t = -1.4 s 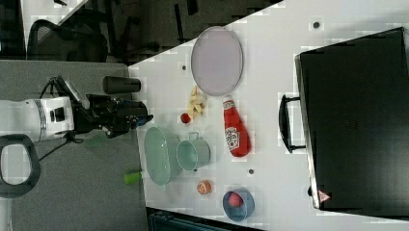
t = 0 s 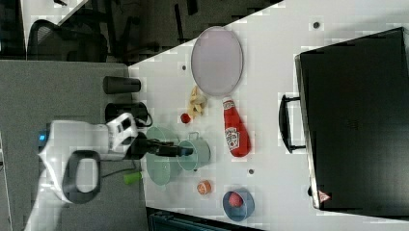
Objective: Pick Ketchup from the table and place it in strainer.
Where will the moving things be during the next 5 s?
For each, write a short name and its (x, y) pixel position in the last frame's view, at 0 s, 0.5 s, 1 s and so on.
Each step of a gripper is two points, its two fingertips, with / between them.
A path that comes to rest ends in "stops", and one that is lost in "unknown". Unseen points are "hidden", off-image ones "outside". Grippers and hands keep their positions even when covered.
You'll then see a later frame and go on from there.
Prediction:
red ketchup bottle: (236, 130) (236, 130) (236, 130) (236, 130) (236, 128) (204, 129) (165, 131) (139, 135) (146, 147) (154, 158) (158, 159)
black robot gripper: (193, 151)/(181, 147) (203, 138)/(193, 136) (224, 138)/(215, 136) (244, 140)/(236, 137) (245, 139)/(241, 138) (214, 142)/(209, 141) (176, 146)/(171, 144) (150, 151)/(145, 149) (153, 160)/(148, 158) (156, 169)/(152, 167) (151, 160)/(142, 155)

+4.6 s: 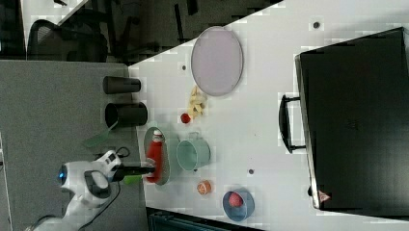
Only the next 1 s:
black robot gripper: (156, 170)/(152, 168) (150, 158)/(141, 154) (144, 146)/(130, 140)

